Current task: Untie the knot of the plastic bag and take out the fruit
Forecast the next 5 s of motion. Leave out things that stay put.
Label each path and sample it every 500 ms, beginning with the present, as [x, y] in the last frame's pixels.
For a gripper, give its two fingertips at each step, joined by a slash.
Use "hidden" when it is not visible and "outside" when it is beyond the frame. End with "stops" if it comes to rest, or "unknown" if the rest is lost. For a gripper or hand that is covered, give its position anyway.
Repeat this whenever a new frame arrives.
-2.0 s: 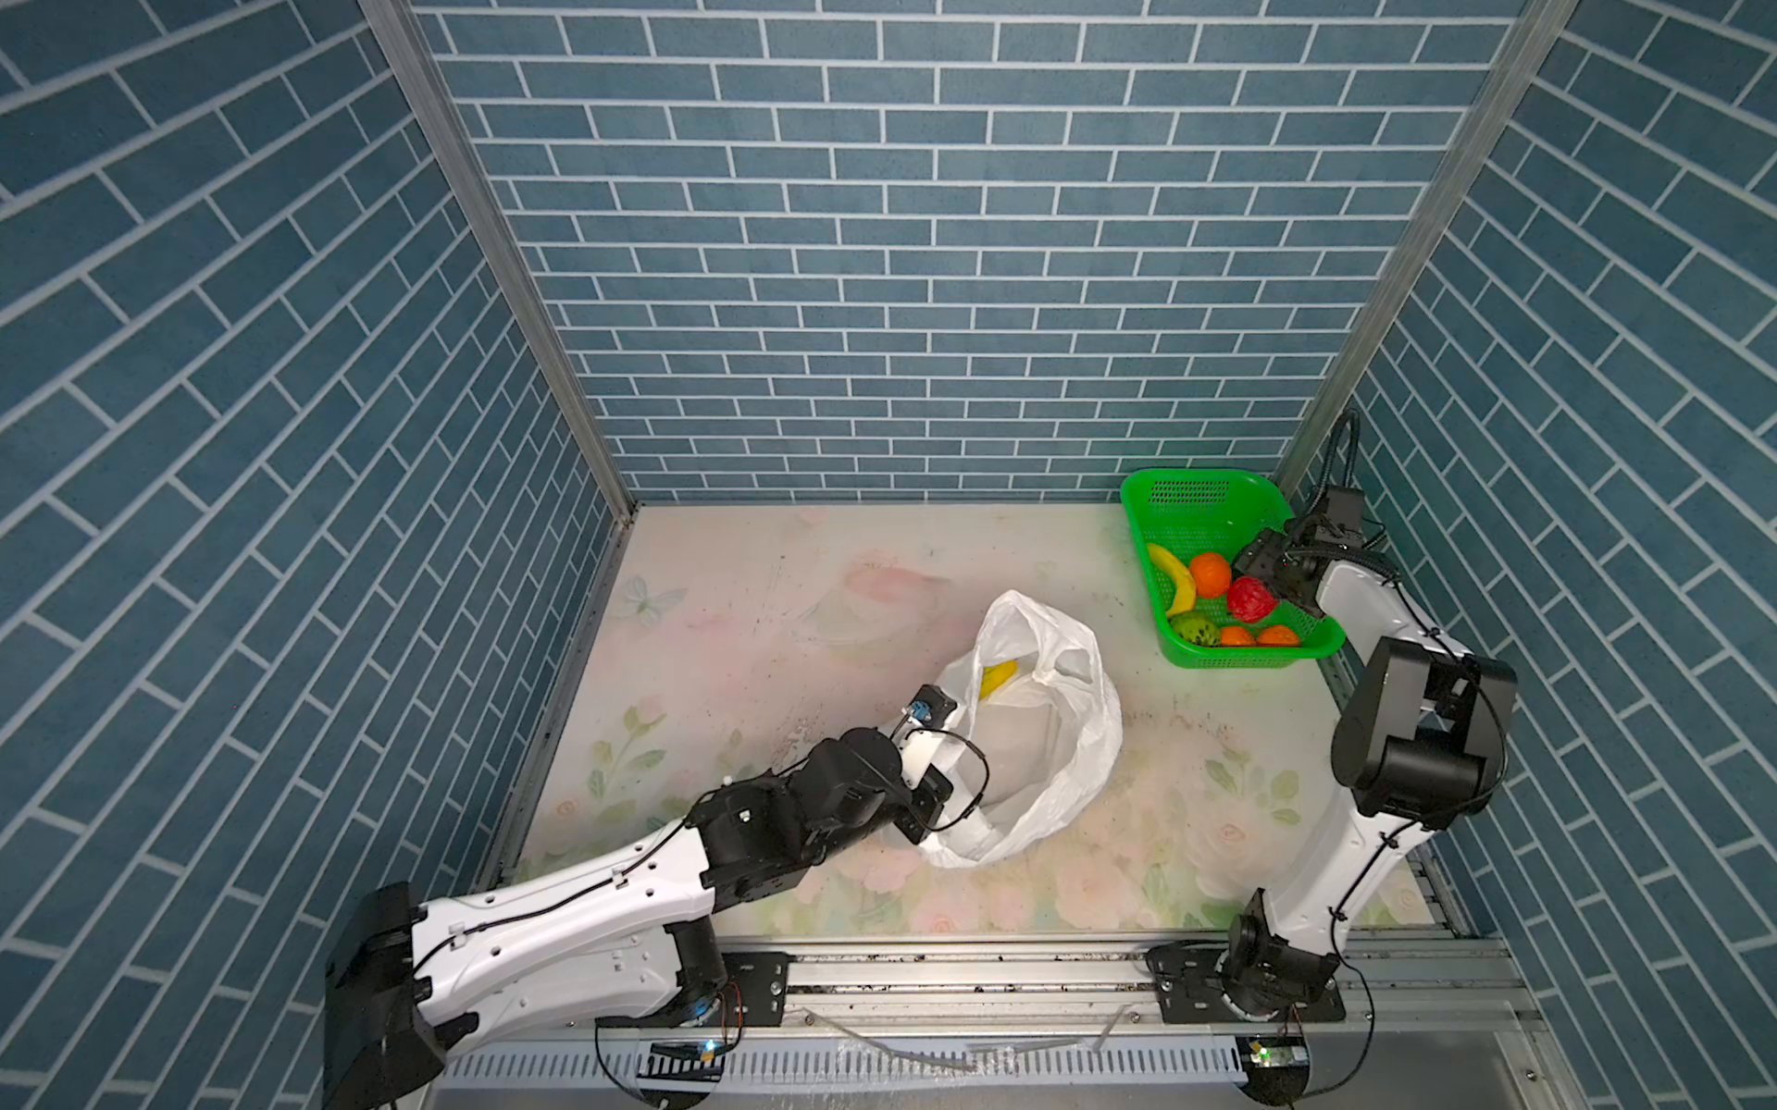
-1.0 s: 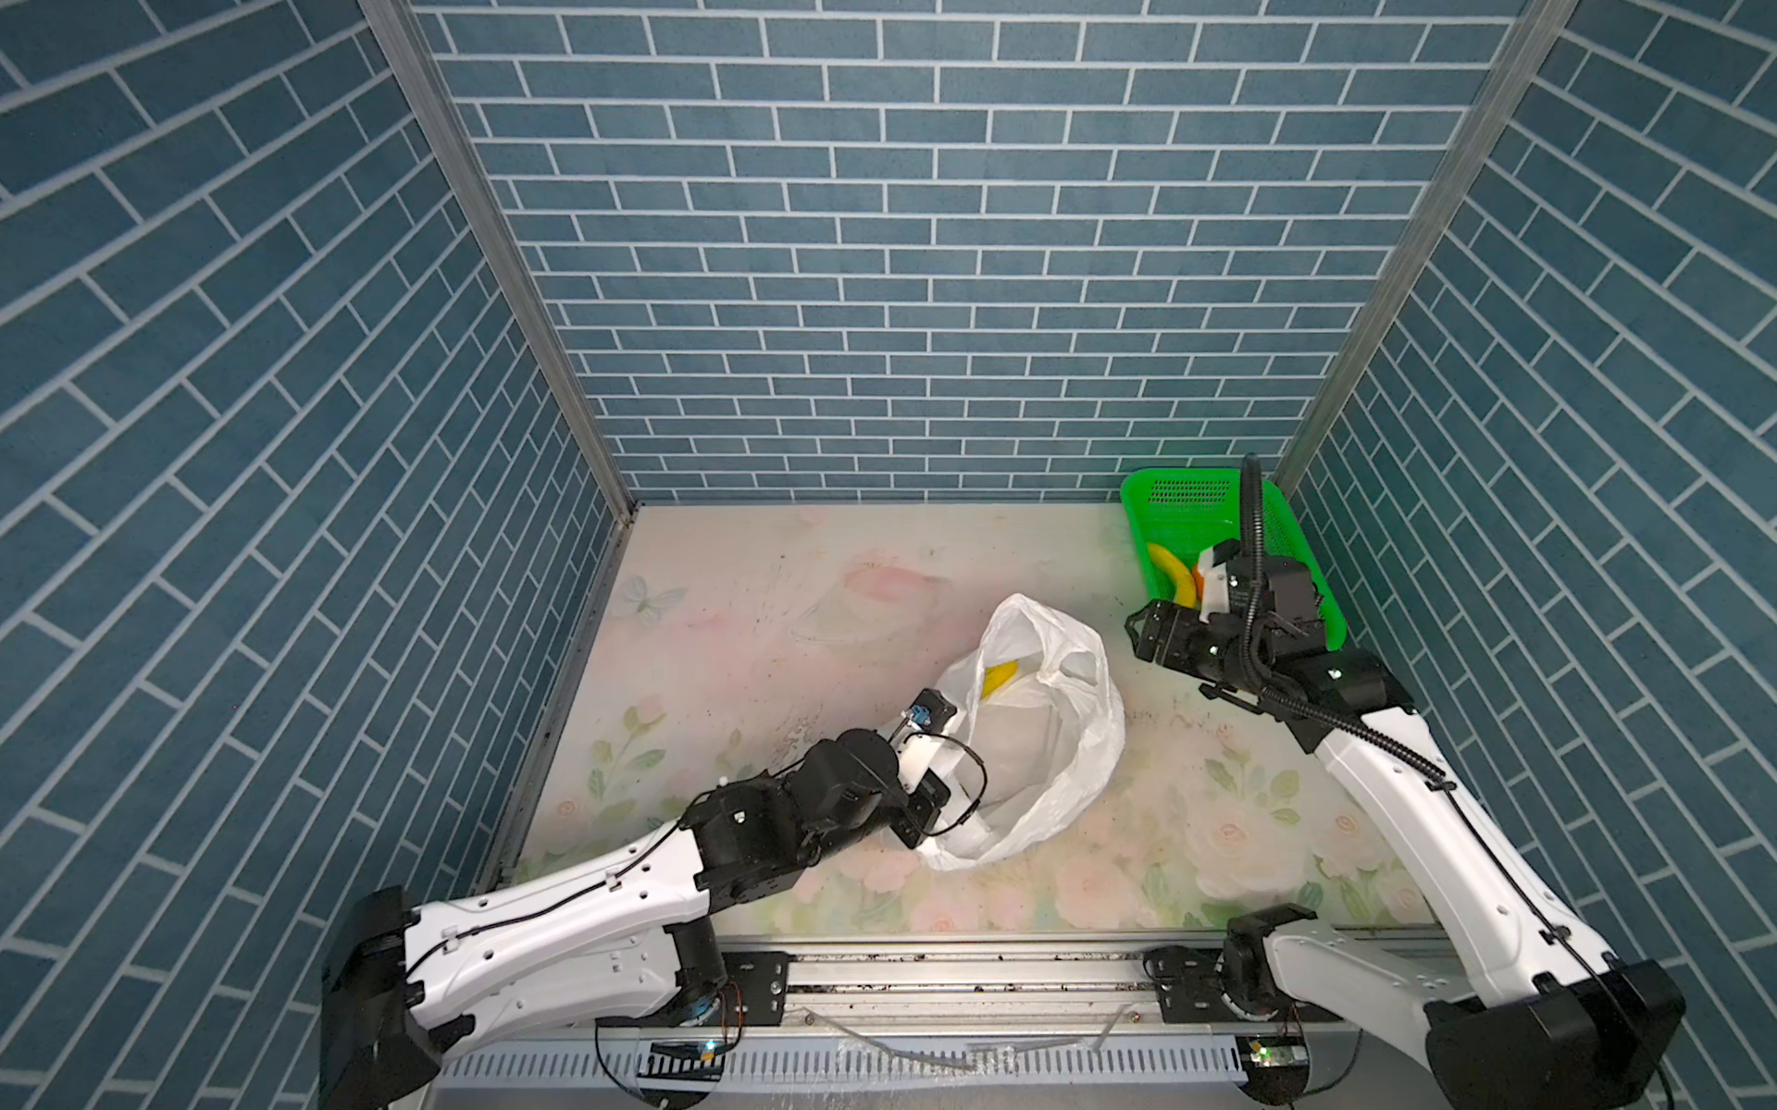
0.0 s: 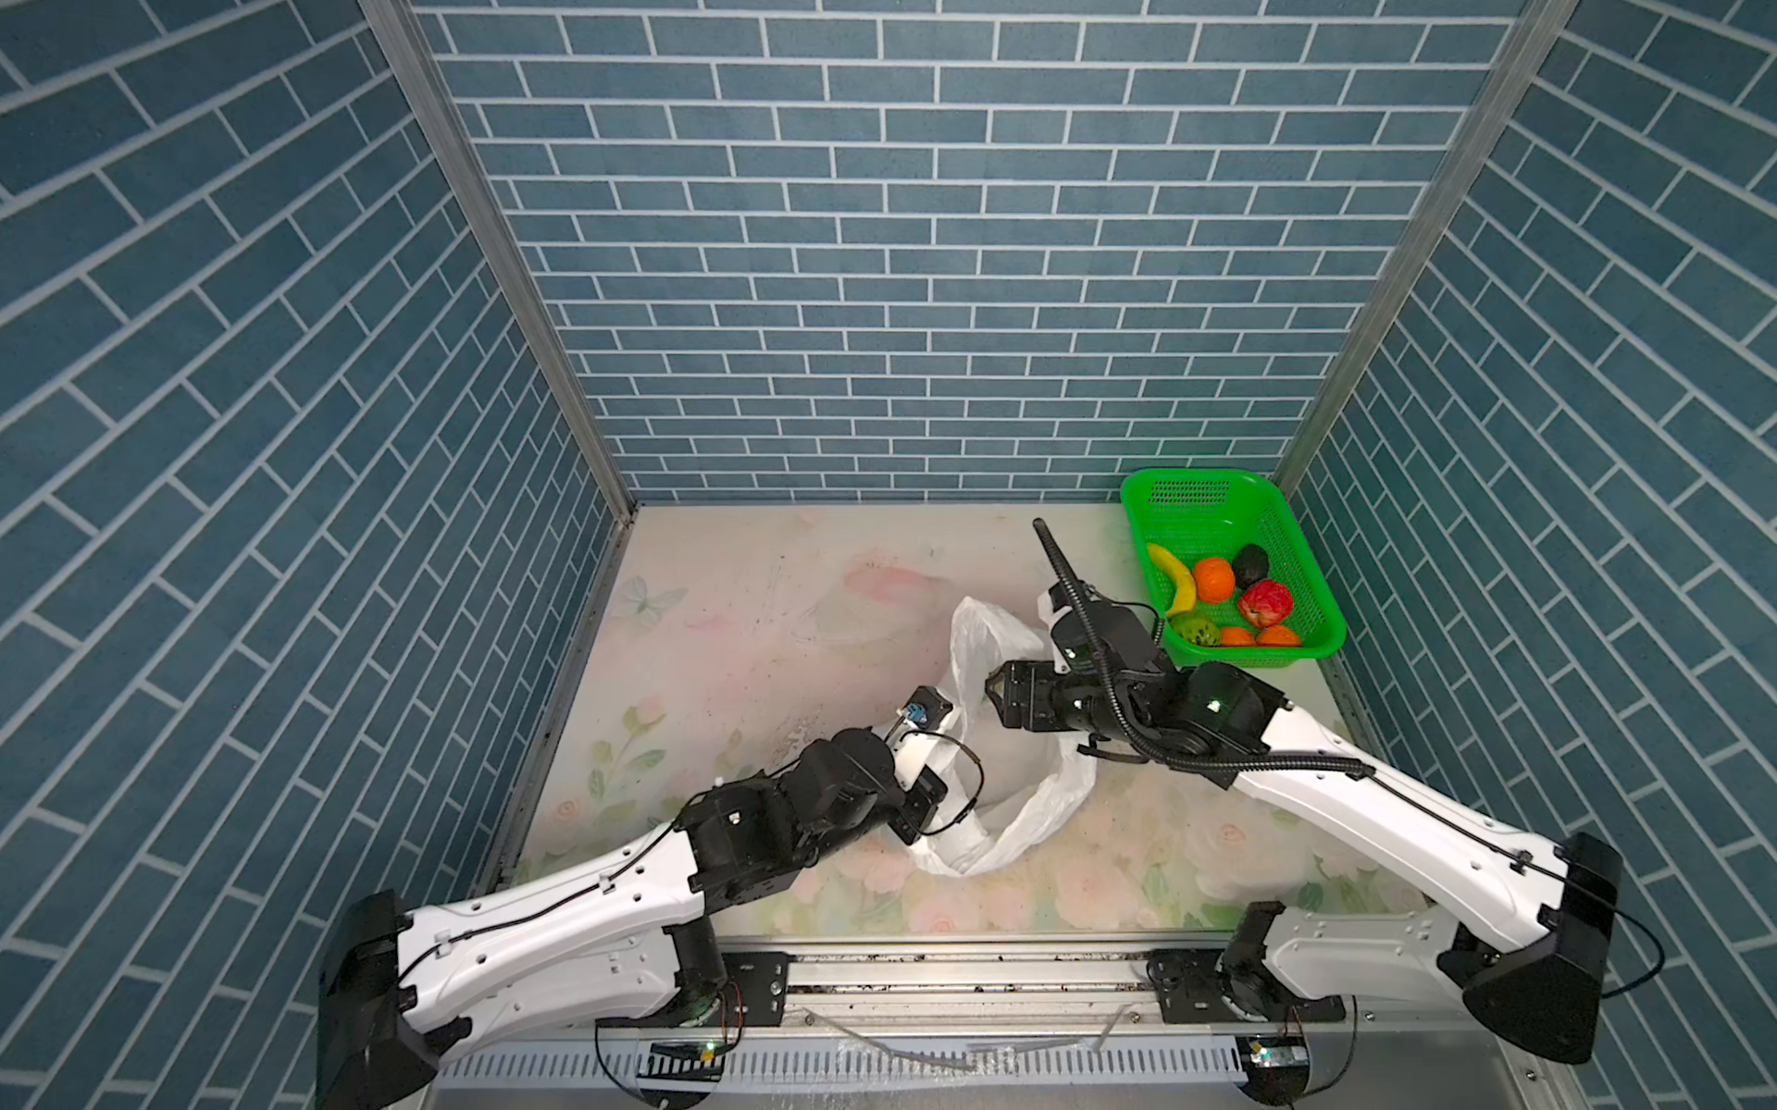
yellow-green mango: hidden [1000, 683] [997, 685] hidden hidden hidden hidden [983, 674] hidden [987, 721] [1033, 691]
robot's right gripper: [987, 685]/[1044, 685] [991, 695]/[1047, 698] [973, 746]/[1024, 745] [951, 757]/[999, 761] [956, 666]/[996, 690] [957, 657]/[993, 686] [969, 670]/[992, 691] [957, 663]/[980, 680] [956, 698]/[983, 708] [969, 735]/[999, 735] [1018, 696]/[1050, 696]

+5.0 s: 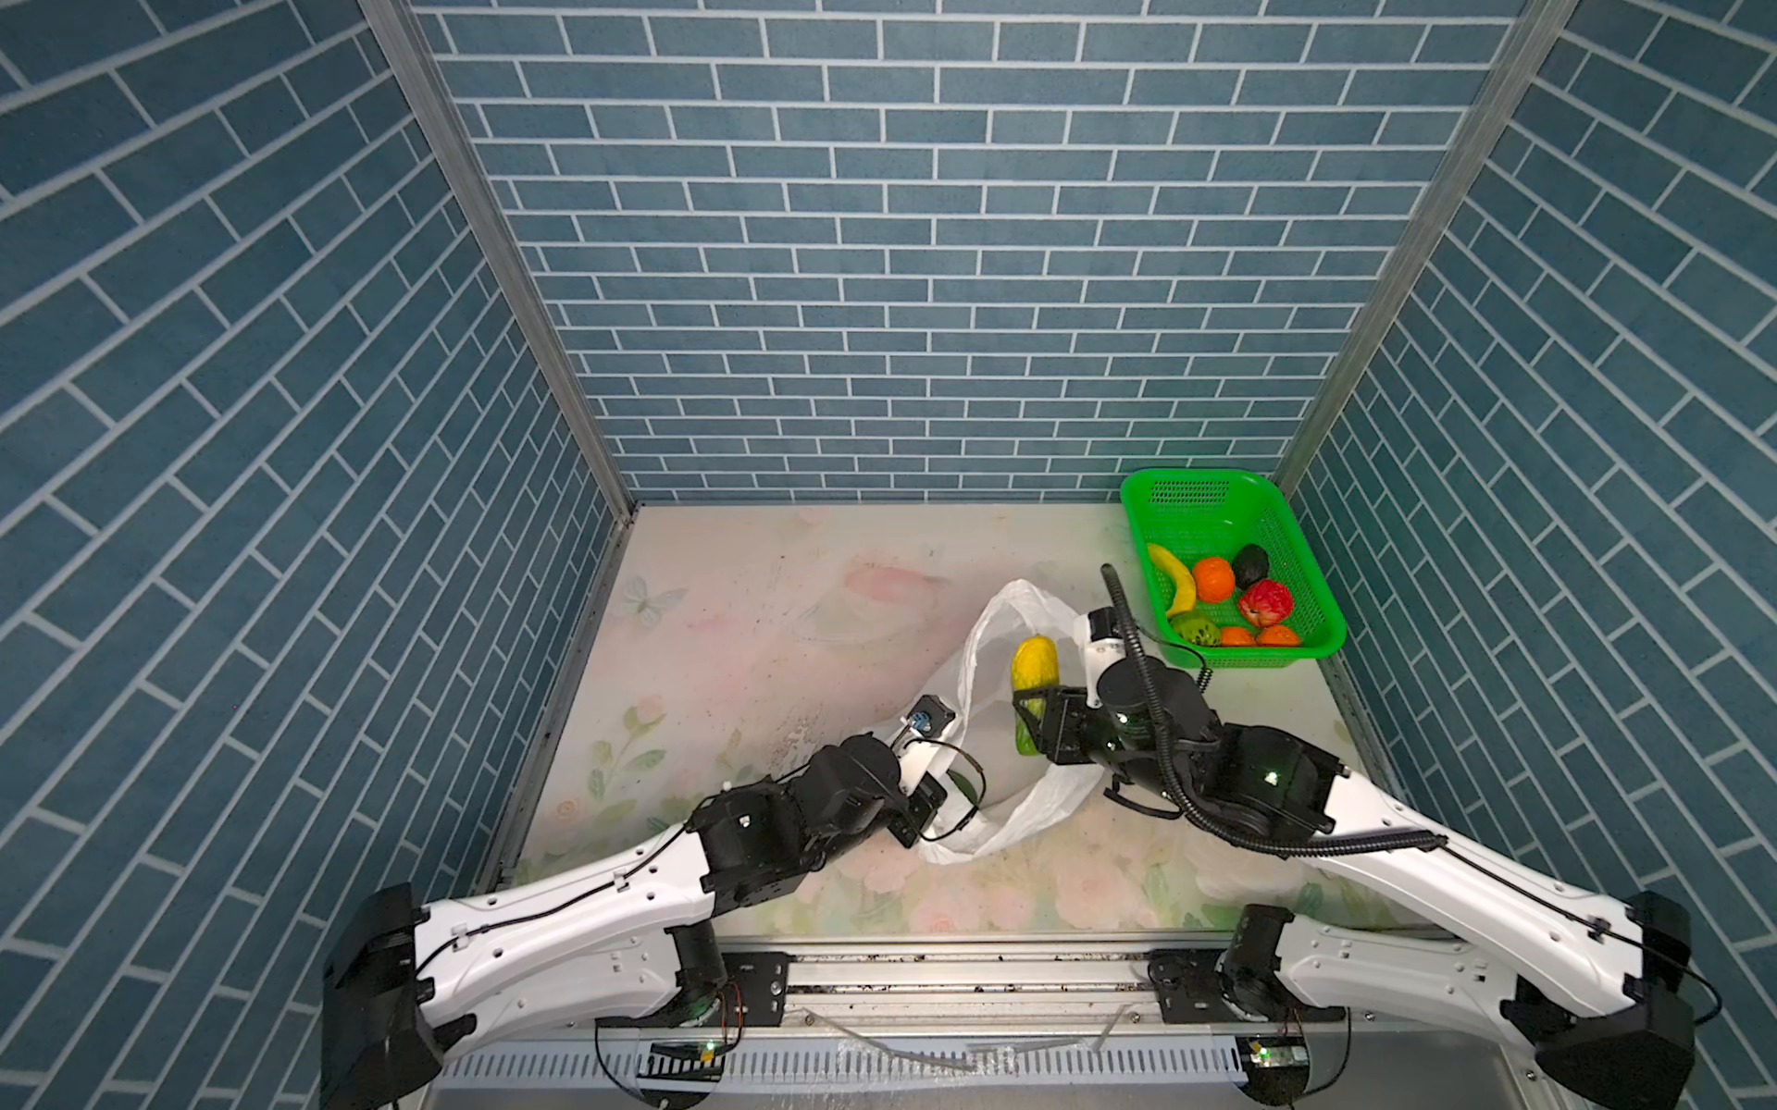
white plastic bag: [1016, 727] [1019, 727] [1019, 733] [1016, 758] [1013, 767] [1011, 770] [1001, 781] [990, 790] [989, 780] [984, 775] [971, 783]
yellow-green mango: [1033, 691] [1144, 597] [1213, 563] [1194, 519] [1173, 519] stops
green avocado: [958, 785] [958, 785] [958, 791] [944, 801] [935, 805] [931, 805] [927, 806] [925, 808] [920, 808] stops
robot's left gripper: [947, 756]/[948, 757] [953, 760]/[954, 761] [952, 774]/[952, 775] [928, 774]/[929, 774] [914, 771]/[915, 771] [912, 772]/[913, 773] [895, 786]/[895, 787] [890, 786]/[891, 786] [884, 778]/[884, 778] [877, 765]/[877, 766] [877, 792]/[877, 792]
robot's right gripper: [1018, 696]/[1050, 696] [1122, 606]/[1155, 615] [1192, 564]/[1221, 578] [1181, 515]/[1208, 526] [1166, 524]/[1212, 542] [1154, 529]/[1202, 547] [1068, 607]/[1116, 611] [995, 751]/[1040, 726] [942, 808]/[984, 777] [918, 838]/[959, 806] [892, 807]/[946, 775]

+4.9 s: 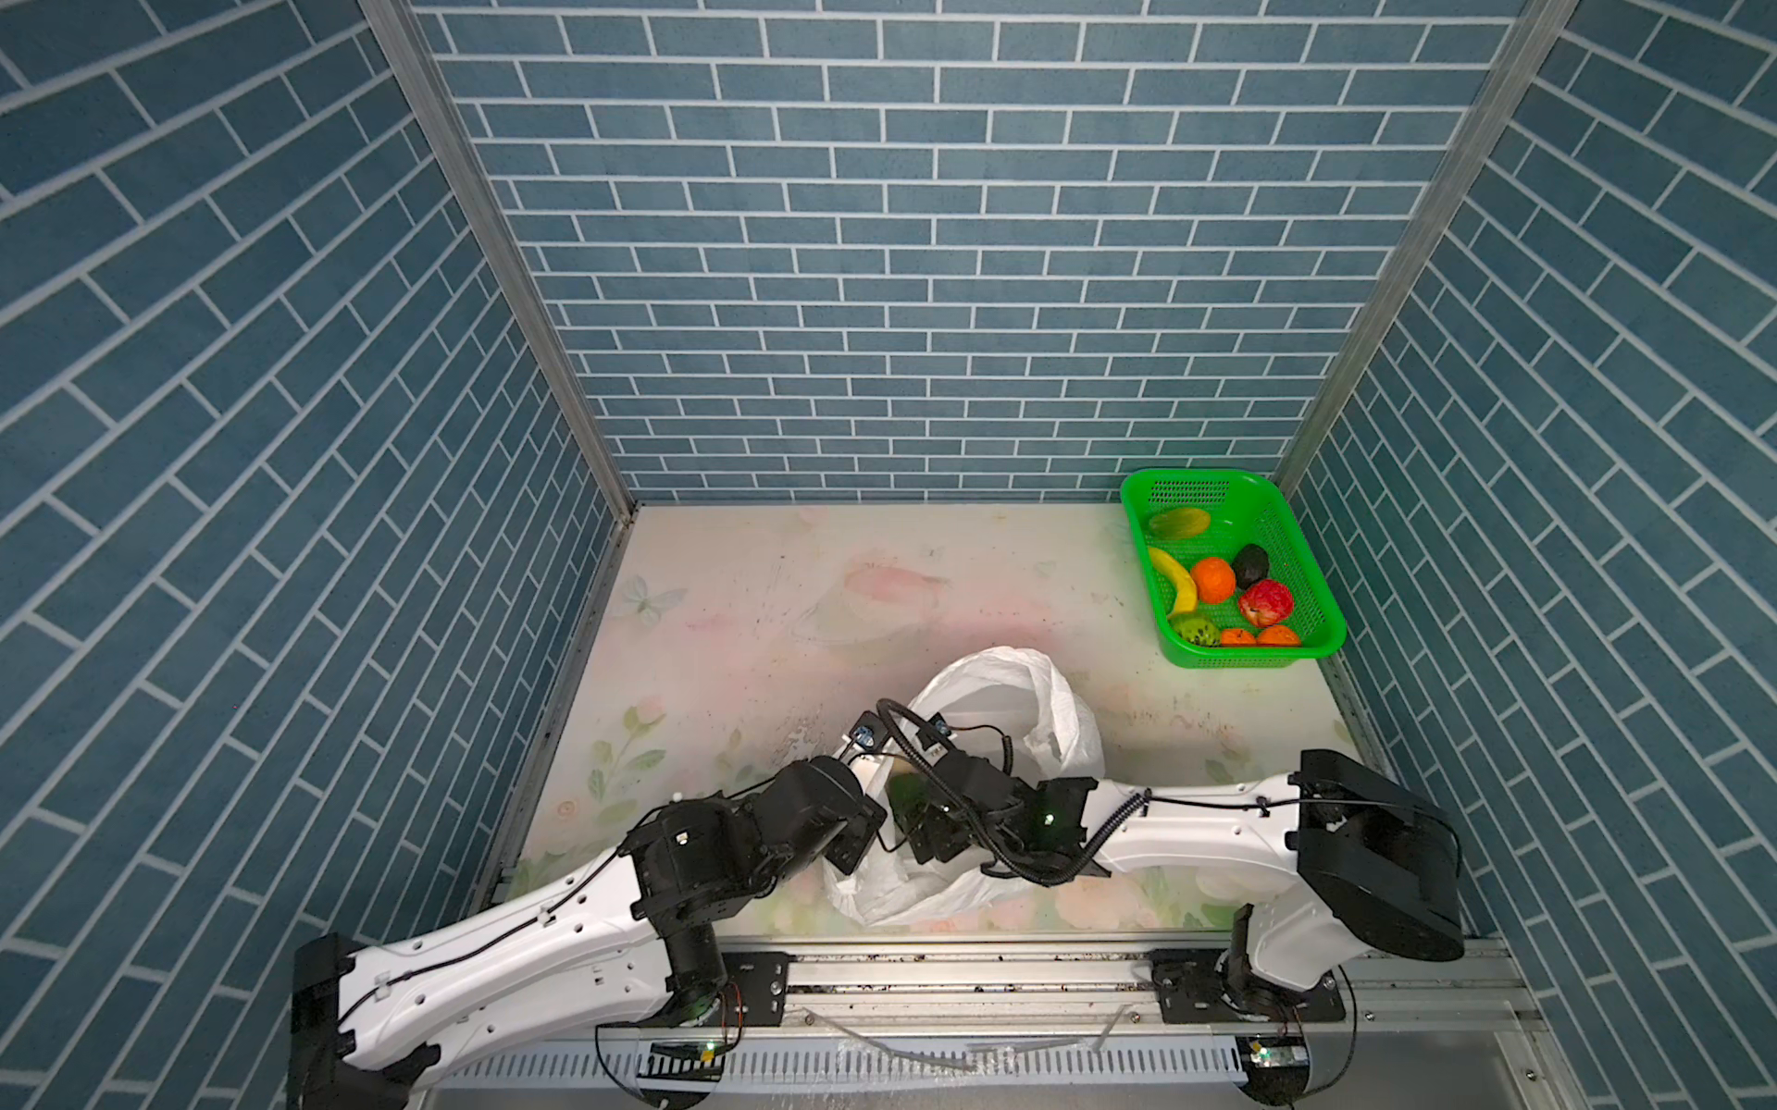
green avocado: [911, 802] [911, 802] [917, 800] [930, 781] [948, 768] [970, 768] [1058, 684] [1166, 608] [1234, 557] [1243, 526] [1212, 535]
robot's left gripper: [877, 786]/[877, 787] [878, 797]/[879, 797] [882, 794]/[883, 795] [890, 788]/[891, 789] [907, 782]/[908, 782] stops
robot's right gripper: [897, 815]/[950, 783] [890, 797]/[944, 770] [897, 823]/[949, 792] [911, 802]/[951, 781] [933, 790]/[973, 768] [955, 791]/[994, 768] [1012, 706]/[1054, 693] [1149, 611]/[1193, 620] [1218, 554]/[1255, 574] [1224, 519]/[1259, 541] [1220, 521]/[1263, 547]

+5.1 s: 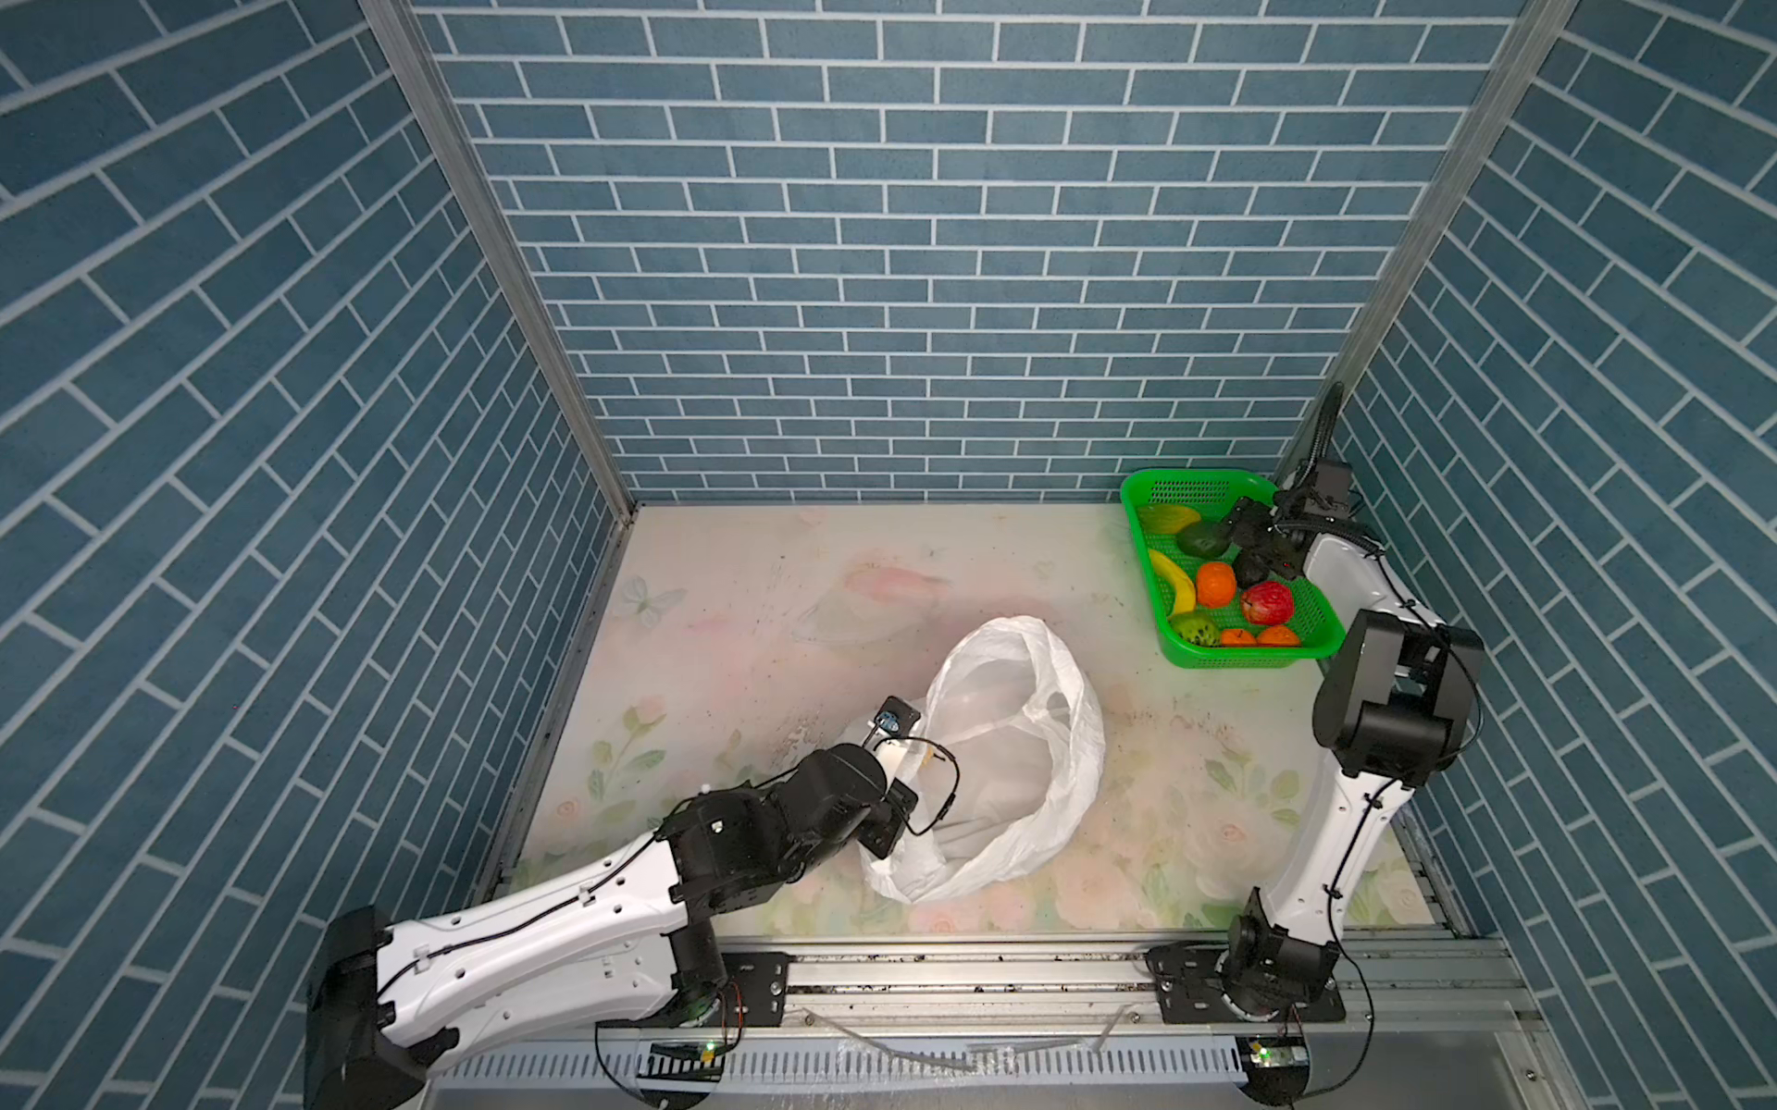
white plastic bag: [991, 760] [993, 760] [994, 760] [984, 764] [958, 774] stops
robot's left gripper: [911, 770]/[912, 771] [907, 769]/[908, 770] [905, 768]/[906, 769] [901, 771]/[901, 771] [890, 770]/[891, 770] [889, 770]/[890, 770] [886, 766]/[887, 766] [873, 766]/[874, 766] [878, 758]/[878, 758] [881, 775]/[881, 776] [881, 797]/[882, 798]
robot's right gripper: [1221, 522]/[1264, 548] [1208, 536]/[1255, 563] [1136, 588]/[1194, 605] [1033, 676]/[1090, 668] [951, 745]/[1005, 718] [995, 724]/[1058, 699] [920, 760]/[972, 732] [919, 814]/[962, 783] [902, 817]/[949, 787] [864, 774]/[921, 752] [905, 744]/[967, 738]

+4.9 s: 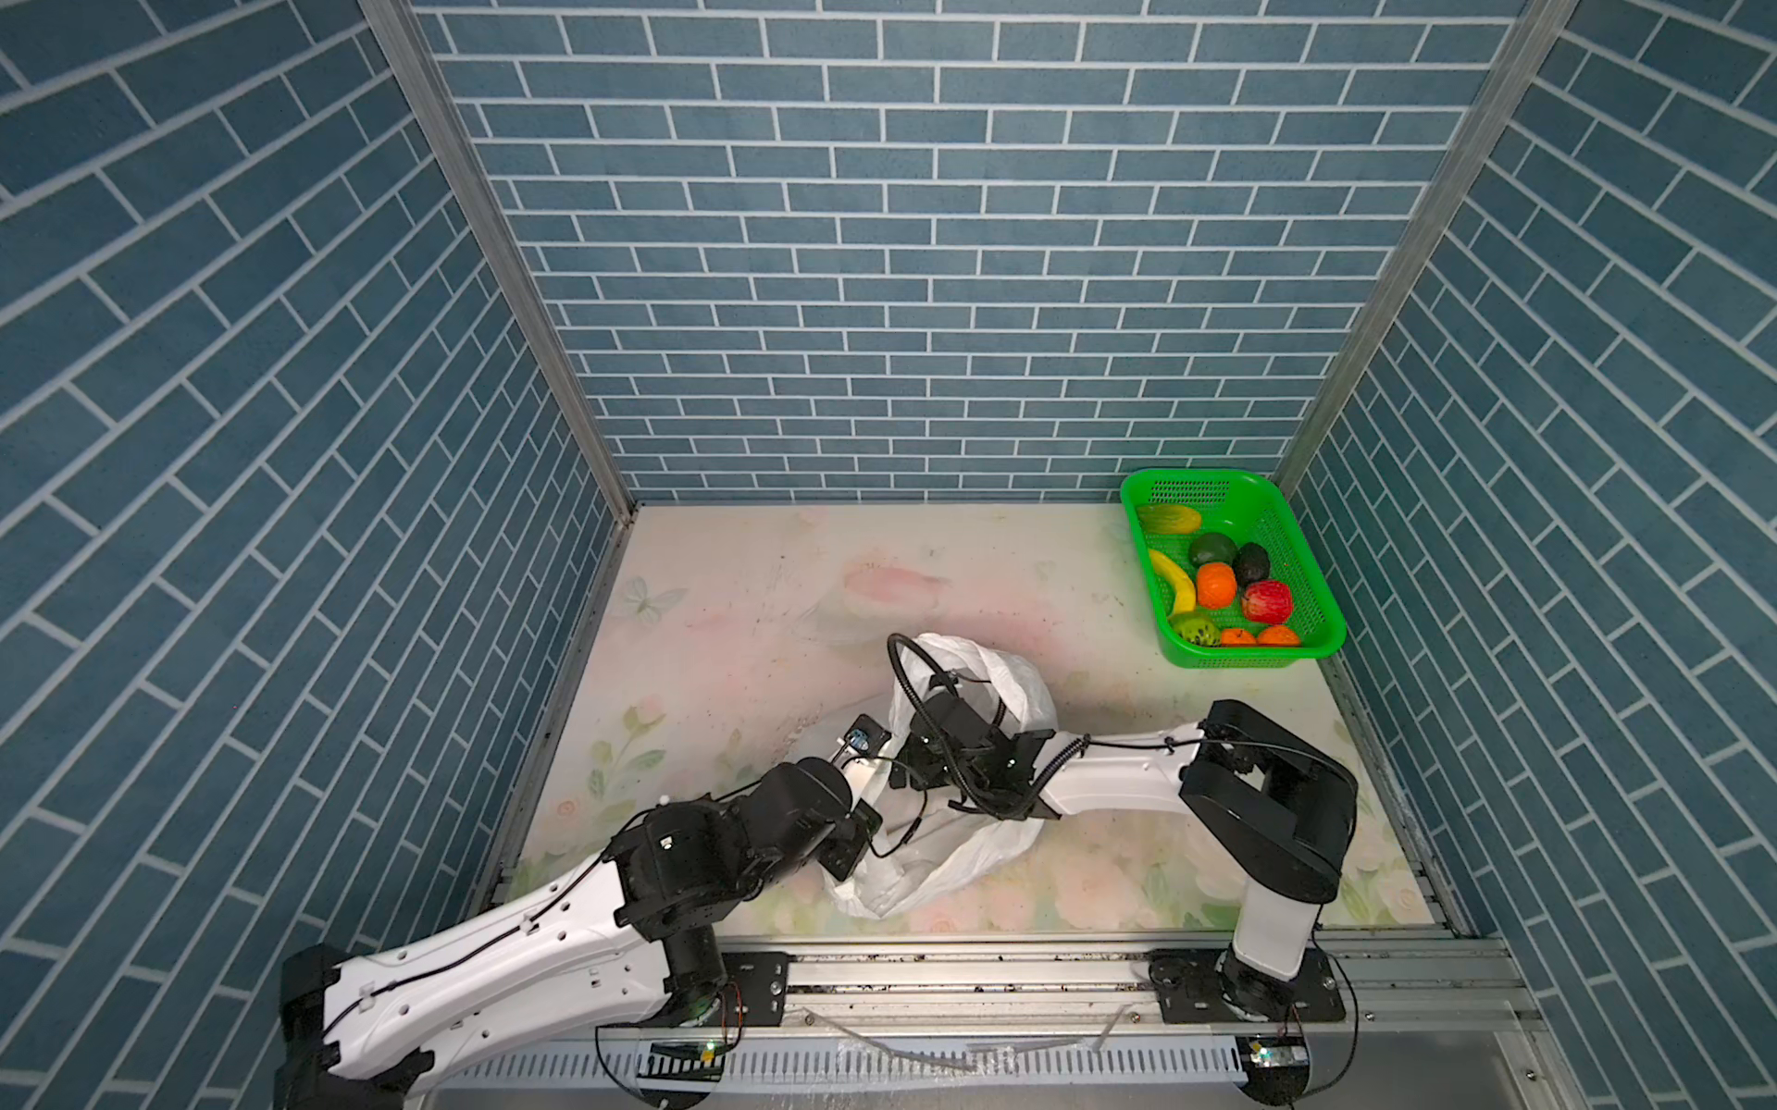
white plastic bag: [950, 774] [991, 781] [1033, 788] [1063, 791] [1049, 779] [1039, 771] [1032, 770] [1027, 765] [1026, 757] [1022, 755] [1012, 757]
pale beige pear: hidden hidden hidden hidden hidden hidden hidden hidden hidden [975, 785] [989, 749]
robot's left gripper: [877, 793]/[877, 793] [935, 799]/[936, 800] [988, 786]/[989, 787] [994, 785]/[995, 786] [983, 801]/[983, 802] [972, 804]/[973, 805] [975, 805]/[975, 806] [972, 800]/[973, 801] [964, 783]/[964, 784] [951, 759]/[952, 760] [933, 753]/[934, 754]
robot's right gripper: [885, 748]/[946, 739] [1009, 756]/[1077, 761] [1036, 766]/[1103, 775] [973, 741]/[1034, 751] [956, 702]/[1015, 723] [973, 709]/[1031, 734] [951, 724]/[1010, 747] [952, 720]/[995, 739] [965, 736]/[1009, 750] [965, 774]/[1013, 774] [973, 742]/[1022, 735]

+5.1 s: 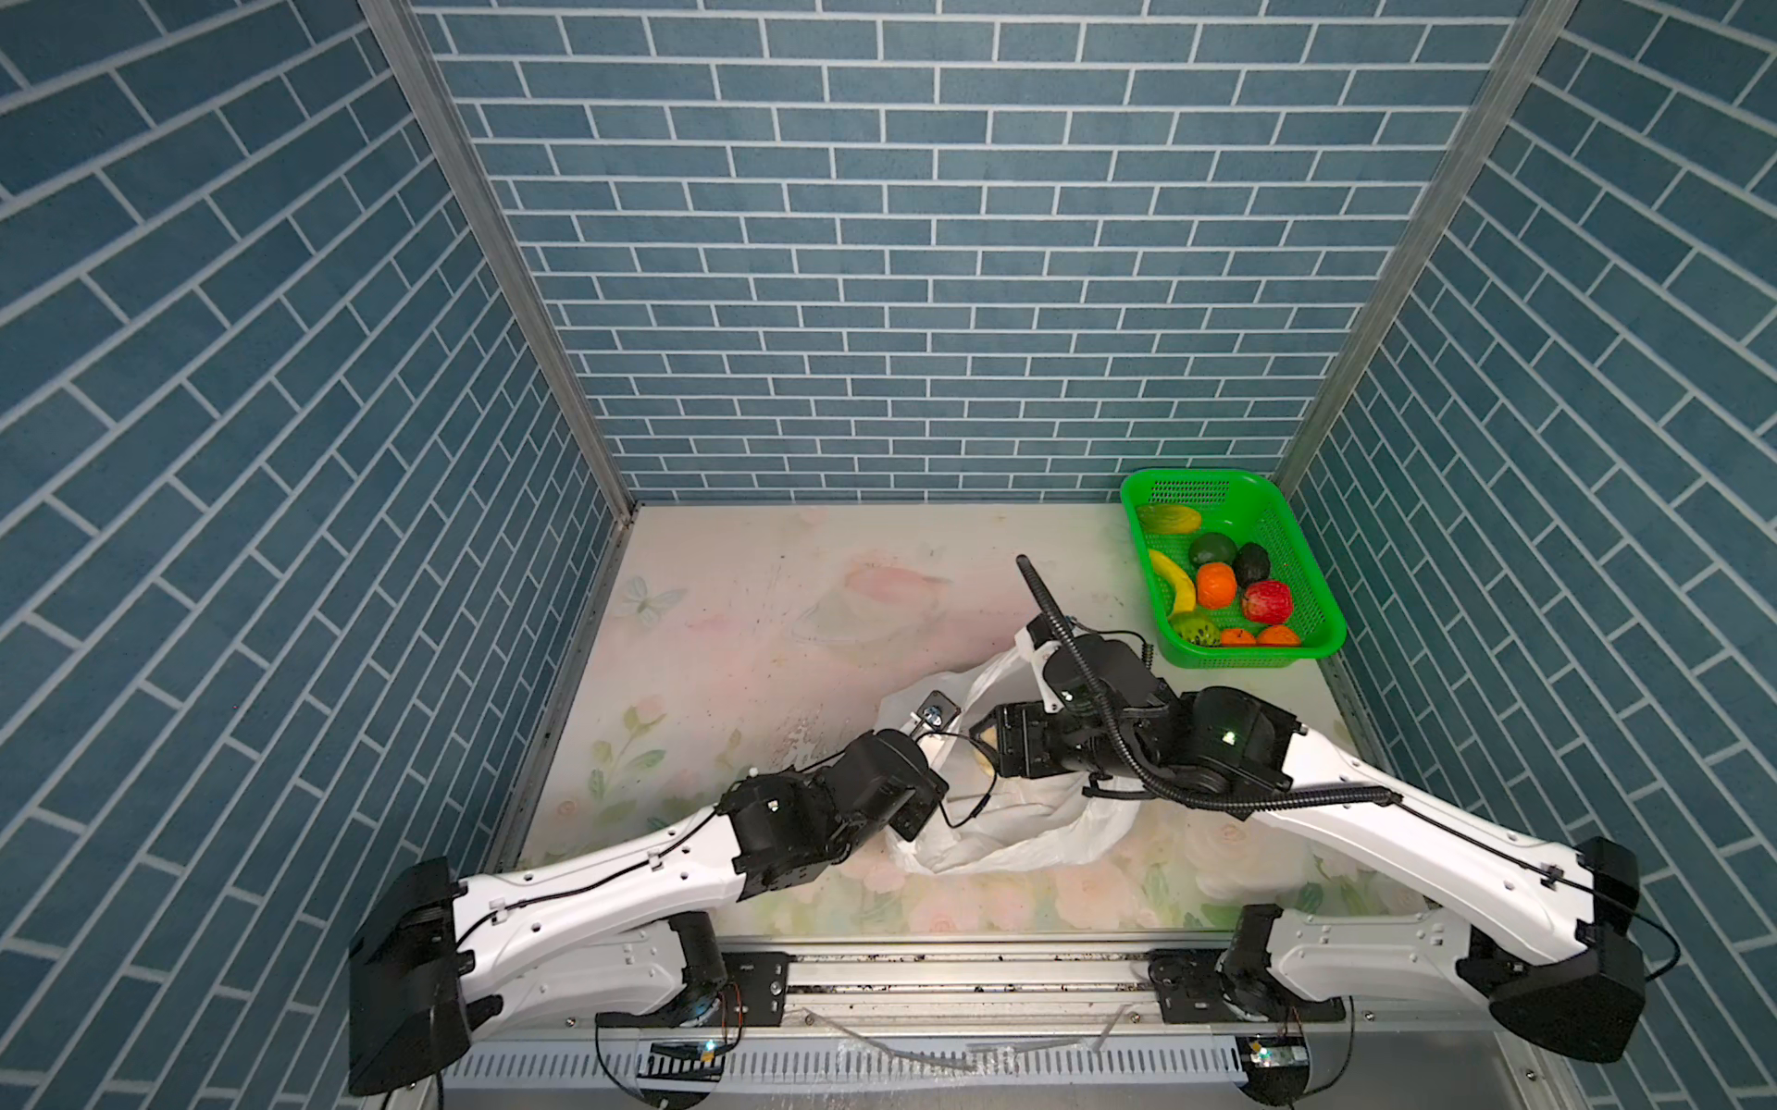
white plastic bag: [1011, 758] [1016, 755] [1016, 755] [1016, 757] [1016, 755] [1020, 731] [1024, 678] [1027, 625] [1038, 671] [1031, 708] [1033, 718]
pale beige pear: [991, 744] [1094, 652] [1188, 569] [1217, 584] [1221, 599] [1222, 602] [1222, 602] [1222, 602] [1222, 602] [1222, 602] hidden
robot's left gripper: [933, 753]/[934, 754] [927, 749]/[928, 750] [925, 752]/[926, 753] [923, 748]/[924, 749] [927, 748]/[928, 749] [920, 718]/[921, 718] [919, 631]/[920, 631] [924, 607]/[950, 619] [922, 616]/[972, 649] [915, 694]/[960, 726] [916, 706]/[956, 744]
robot's right gripper: [974, 733]/[1023, 727] [1076, 629]/[1123, 640] [1180, 543]/[1221, 569] [1211, 563]/[1249, 589] [1213, 564]/[1263, 595] [1211, 559]/[1265, 591] [1193, 623]/[1249, 657] [1189, 653]/[1245, 687] [1182, 656]/[1239, 691] [1123, 658]/[1176, 674] [1084, 643]/[1138, 638]

